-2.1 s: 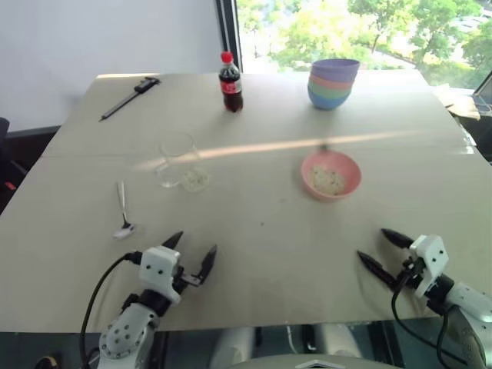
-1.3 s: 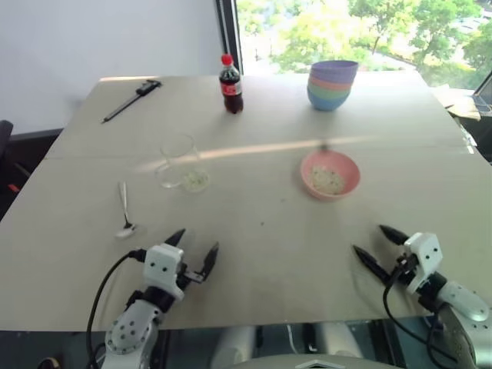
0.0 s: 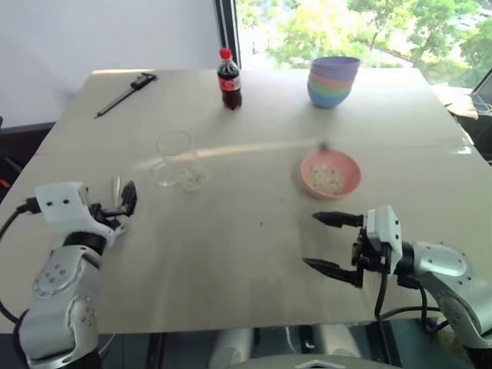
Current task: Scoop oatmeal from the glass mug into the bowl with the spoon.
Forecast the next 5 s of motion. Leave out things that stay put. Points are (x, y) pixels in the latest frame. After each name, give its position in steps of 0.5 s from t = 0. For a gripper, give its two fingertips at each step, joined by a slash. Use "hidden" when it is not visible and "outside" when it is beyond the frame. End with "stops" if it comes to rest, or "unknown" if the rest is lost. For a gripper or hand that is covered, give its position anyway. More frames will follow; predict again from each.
metal spoon: (116, 208) (116, 208) (118, 207) (148, 217) (189, 225) (231, 219) (254, 216) (252, 224) (251, 223) (251, 217) (253, 207)
glass mug: (184, 163) (184, 163) (184, 163) (180, 163) (176, 164) (174, 165) stops
left gripper: (83, 185)/(131, 181) (90, 200)/(125, 198) (101, 217)/(119, 216) (144, 225)/(148, 227) (181, 235)/(185, 237) (223, 228)/(226, 231) (245, 224)/(248, 227) (246, 230)/(249, 233) (238, 227)/(245, 236) (190, 206)/(209, 218) (134, 178)/(156, 180)
right gripper: (302, 259)/(312, 215) (300, 256)/(310, 213) (298, 251)/(310, 210) (292, 244)/(305, 207) (284, 234)/(299, 204) (268, 217)/(285, 198) (246, 202)/(260, 197) (251, 191)/(257, 189) (256, 192)/(260, 191) (258, 185)/(262, 184) (264, 172)/(268, 170)

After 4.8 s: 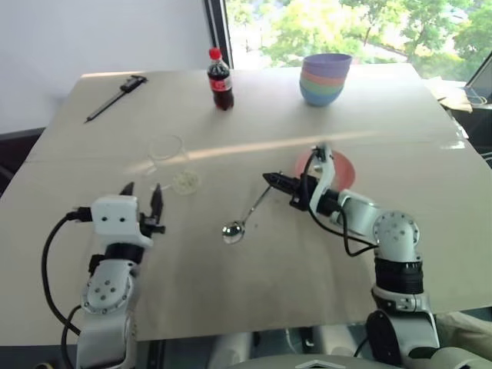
metal spoon: (252, 210) (253, 203) (256, 184) (236, 117) (239, 161) (240, 171) (245, 159) (250, 151) (263, 142) (277, 133) (281, 127)
glass mug: (174, 165) (172, 173) (172, 178) (219, 174) (233, 174) (232, 174) (236, 174) (240, 172) (247, 172) (253, 172) (255, 171)
left gripper: (133, 182)/(158, 184) (136, 173)/(152, 174) (140, 165)/(147, 166) (194, 154)/(200, 158) (212, 147)/(216, 151) (214, 146)/(218, 151) (217, 146)/(221, 151) (220, 145)/(224, 150) (226, 145)/(230, 151) (232, 146)/(236, 151) (233, 146)/(237, 151)
right gripper: (262, 175)/(266, 174) (267, 166)/(271, 164) (271, 147)/(275, 146) (253, 65)/(258, 64) (224, 135)/(228, 130) (234, 140)/(238, 137) (247, 116)/(251, 114) (253, 107)/(258, 105) (274, 100)/(279, 97) (296, 93)/(299, 90) (307, 87)/(311, 84)

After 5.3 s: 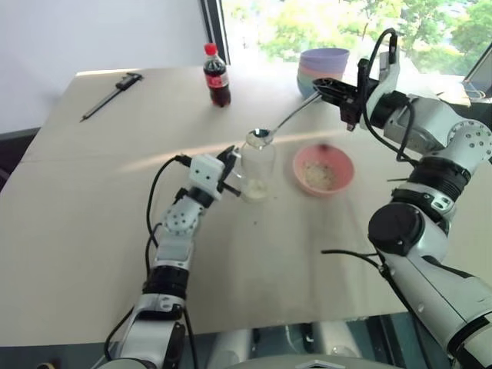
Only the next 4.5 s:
metal spoon: (282, 123) (319, 117) (337, 141) (314, 143) (282, 138) (256, 144) (244, 164) (242, 170) (245, 171) (247, 172)
glass mug: (255, 171) (251, 171) (246, 171) (243, 171) (241, 172) (238, 173) stops
left gripper: (234, 146)/(238, 151) (230, 146)/(234, 151) (224, 149)/(228, 154) (221, 151)/(225, 155) (218, 152)/(222, 156) (214, 154)/(218, 159) (209, 158)/(214, 164) (201, 156)/(219, 171) (178, 188)/(202, 199) (164, 208)/(192, 216)
right gripper: (312, 83)/(316, 80) (354, 86)/(358, 82) (365, 108)/(368, 106) (336, 103)/(340, 100) (299, 89)/(304, 87) (265, 93)/(270, 91) (242, 111)/(247, 109) (246, 87)/(255, 85) (291, 133)/(304, 124) (318, 160)/(333, 148)

